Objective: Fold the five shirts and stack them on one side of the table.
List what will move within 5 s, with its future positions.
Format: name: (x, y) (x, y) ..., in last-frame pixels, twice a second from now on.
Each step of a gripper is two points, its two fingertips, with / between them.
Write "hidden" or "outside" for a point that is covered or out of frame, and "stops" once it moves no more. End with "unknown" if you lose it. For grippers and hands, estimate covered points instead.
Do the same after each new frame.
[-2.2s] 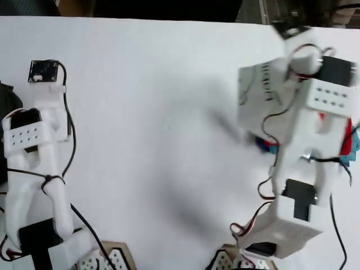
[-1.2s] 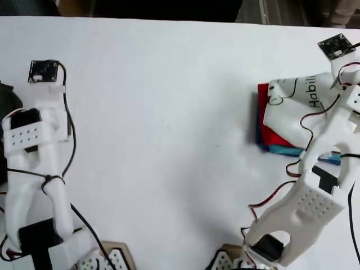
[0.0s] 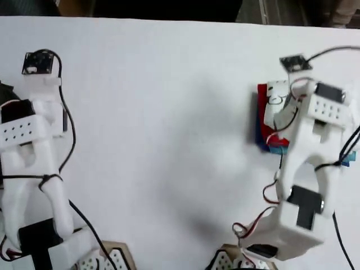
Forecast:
black printed shirt: (7, 130) (7, 130) (7, 130) (11, 130) (41, 132) (71, 136) (84, 154) (87, 160) (88, 160) (96, 156) (117, 145)
left gripper: (56, 122)/(48, 124) (24, 121)/(4, 125) outside (11, 118)/(6, 121) (59, 122)/(54, 121) (97, 134)/(92, 131) (81, 158)/(67, 149) (46, 175)/(20, 168) (28, 182)/(5, 184) (24, 182)/(1, 189) (34, 174)/(4, 176)
right gripper: (278, 120)/(291, 122) (257, 124)/(265, 123) (205, 190)/(211, 186) (208, 195)/(214, 191) (213, 193)/(219, 190) (216, 190)/(222, 187) (216, 190)/(222, 187) (196, 175)/(208, 166) (143, 172)/(154, 156) (124, 159)/(132, 143) (164, 128)/(169, 119)

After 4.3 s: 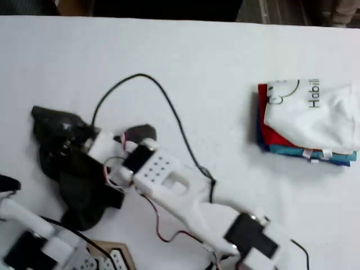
black printed shirt: (88, 160) (109, 149) (130, 138) (140, 137) stops
left gripper: (20, 186)/(0, 194) (30, 177)/(3, 181) (40, 169)/(5, 168) (63, 146)/(35, 139) (126, 154)/(104, 137) (143, 177)/(127, 159) (130, 174)/(120, 164) (127, 166)/(111, 151) (148, 168)/(128, 151) (143, 175)/(137, 170) (110, 160)/(104, 155)
right gripper: (108, 172)/(116, 153) (148, 140)/(154, 128) (188, 109)/(192, 104) (206, 100)/(219, 93) (258, 99)/(278, 99) (284, 105)/(305, 109) (281, 109)/(302, 113) (271, 110)/(292, 112) (265, 108)/(286, 109) stops

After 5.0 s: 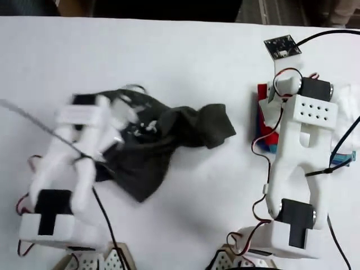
black printed shirt: (142, 138) (129, 136) (115, 134) (116, 132) (118, 131) (119, 131) (121, 130) (123, 129) (124, 129) (134, 128) (147, 132)
left gripper: (110, 160)/(104, 155) (78, 152)/(73, 148) (47, 143)/(42, 142) (53, 143)/(48, 141) (57, 141)/(52, 139) (59, 139)/(54, 137) (60, 137)/(55, 135) (61, 137)/(56, 134) (61, 137)/(56, 134) (75, 133)/(70, 131) (94, 119)/(89, 115)
right gripper: (265, 108)/(286, 109) (227, 131)/(245, 125) (188, 155)/(203, 142) (187, 129)/(203, 120) (188, 113)/(202, 106) (189, 110)/(201, 106) (191, 108)/(199, 105) (199, 101)/(205, 99) (208, 92)/(213, 92) (229, 98)/(235, 98) (249, 129)/(254, 129)

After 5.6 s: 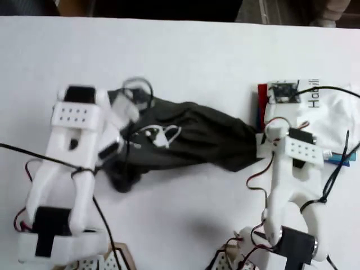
black printed shirt: (158, 137) (159, 140) (155, 141) (152, 142) (152, 142) (152, 142) (152, 141) (147, 134) (139, 124) (137, 90) (150, 73)
left gripper: (105, 163)/(100, 159) (107, 179)/(92, 167) (96, 193)/(73, 178) (103, 206)/(78, 189) (125, 215)/(109, 191) (128, 195)/(117, 183) (127, 192)/(120, 186) (110, 173)/(104, 169) (81, 144)/(75, 140) (45, 90)/(39, 87) (17, 61)/(11, 59)
right gripper: (261, 139)/(266, 140) (267, 140)/(272, 141) (253, 138)/(258, 137) (245, 136)/(250, 135) (245, 136)/(250, 135) (245, 136)/(250, 135) (245, 136)/(250, 135) (248, 123)/(253, 122) (253, 101)/(258, 100) (260, 34)/(266, 32) (288, 5)/(296, 4)

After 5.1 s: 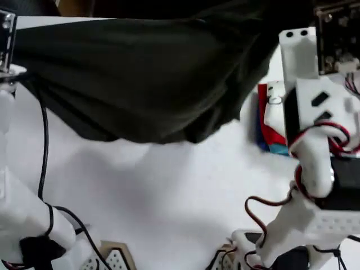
black printed shirt: (152, 72) (134, 95) (118, 126) (116, 143) (118, 143) (118, 143) (118, 143) (119, 142) (120, 141) stops
left gripper: (13, 58)/(8, 57) (11, 59)/(5, 58) (37, 95)/(31, 95) (60, 132)/(52, 131) (65, 147)/(52, 145) (66, 148)/(52, 146) (66, 148)/(52, 146) (65, 140)/(54, 138) (64, 129)/(55, 127) (63, 118)/(57, 117) (46, 121)/(41, 119)
right gripper: (292, 2)/(301, 2) (270, 27)/(277, 26) (215, 81)/(221, 79) (189, 112)/(198, 110) (195, 111)/(211, 108) (182, 119)/(197, 114) (175, 120)/(182, 117) (180, 111)/(186, 108) (189, 98)/(195, 96) (198, 86)/(204, 84) (206, 80)/(211, 78)

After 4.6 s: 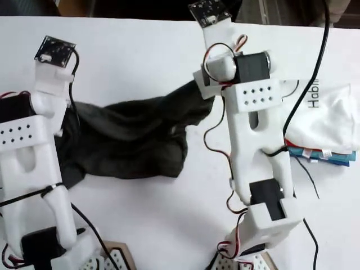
black printed shirt: (121, 139) (119, 139) (121, 139) (123, 140) (124, 140) (125, 140) (126, 137) (127, 132) (136, 125) (144, 118) (178, 138)
left gripper: (63, 115)/(57, 114) (40, 123)/(35, 121) (50, 137)/(39, 135) (59, 151)/(43, 149) (63, 154)/(47, 149) (69, 150)/(57, 146) (69, 135)/(64, 133) (56, 118)/(50, 116) (40, 110)/(34, 109) (25, 102)/(18, 102) (1, 145)/(0, 148)
right gripper: (201, 83)/(206, 80) (208, 79)/(213, 76) (208, 79)/(213, 76) (208, 79)/(213, 76) (208, 79)/(213, 76) (208, 79)/(213, 76) (204, 75)/(210, 73) (207, 63)/(213, 60) (229, 47)/(236, 44) (251, 31)/(258, 28) (335, 59)/(345, 61)

